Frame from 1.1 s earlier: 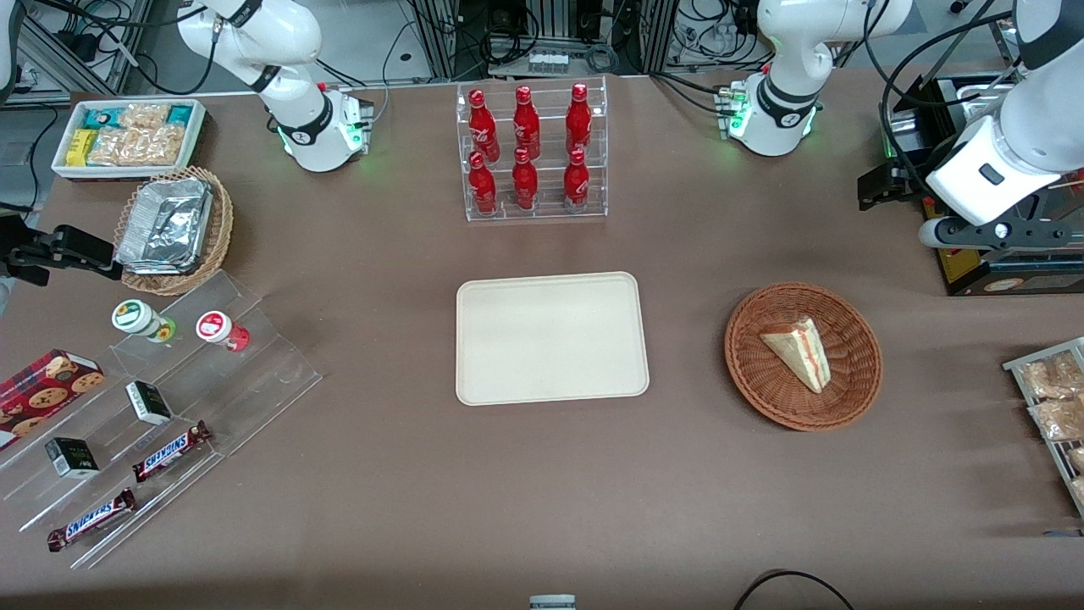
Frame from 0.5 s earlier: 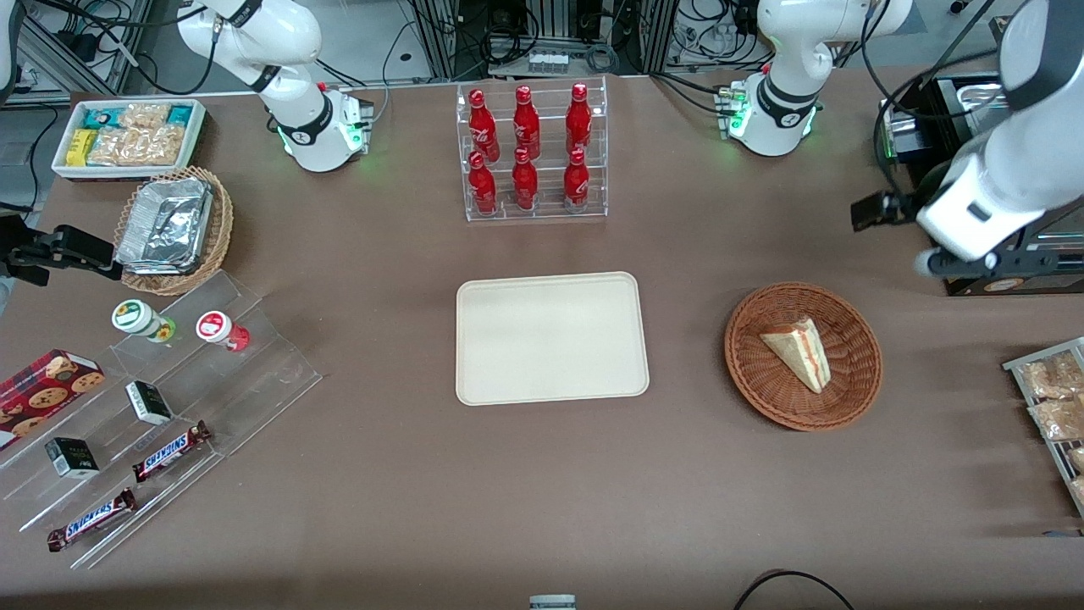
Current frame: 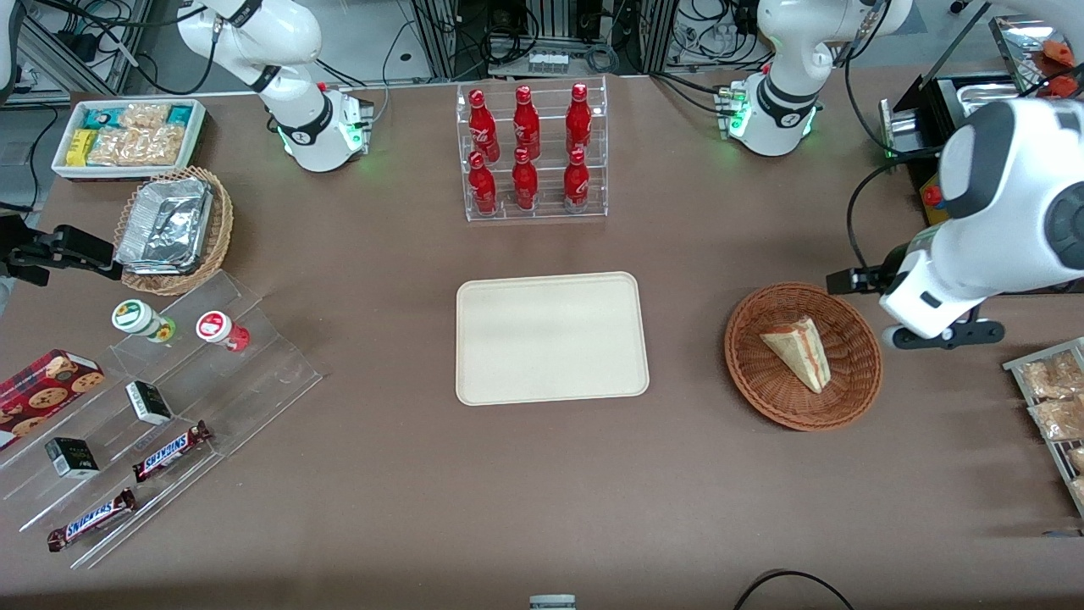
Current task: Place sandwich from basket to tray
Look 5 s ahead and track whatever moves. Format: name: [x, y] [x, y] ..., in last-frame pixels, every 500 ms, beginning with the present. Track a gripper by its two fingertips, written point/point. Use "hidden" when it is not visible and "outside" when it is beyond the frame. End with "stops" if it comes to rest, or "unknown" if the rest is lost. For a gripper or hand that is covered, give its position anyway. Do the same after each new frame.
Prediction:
wrapped triangular sandwich: [799, 352] [799, 352] [799, 352] [799, 352] [799, 352] [799, 352] [799, 352] [778, 347] [744, 339] [702, 332] [616, 334]
gripper: [835, 288]/[895, 282] [826, 316]/[879, 308] [817, 329]/[862, 310] [798, 341]/[837, 316] [793, 342]/[831, 317] [788, 349]/[824, 325] [784, 349]/[818, 325] [792, 339]/[803, 331] [779, 320]/[786, 318] [697, 309]/[705, 308] [617, 308]/[625, 308]

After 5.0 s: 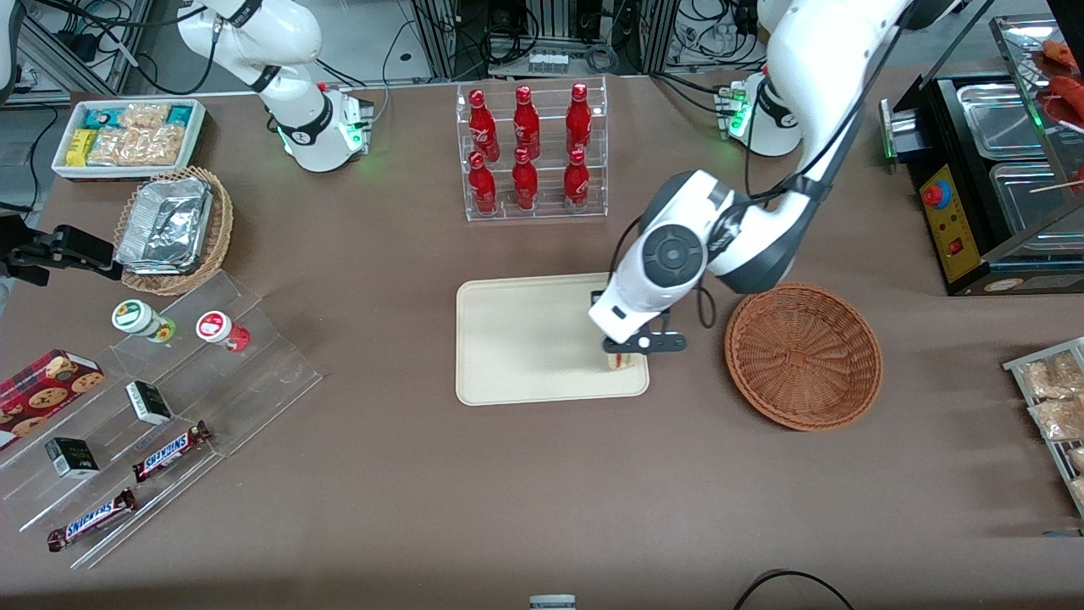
wrapped triangular sandwich: [616, 334] [576, 337] [560, 335] [552, 335] stops
gripper: [617, 308]/[625, 308] [574, 314]/[581, 314] [555, 315]/[562, 315] [549, 311]/[556, 311] [548, 316]/[555, 315] [534, 319]/[567, 315] [537, 305]/[588, 298] [601, 317]/[657, 320] [703, 315]/[762, 322] [770, 308]/[833, 312] [857, 240]/[924, 247]

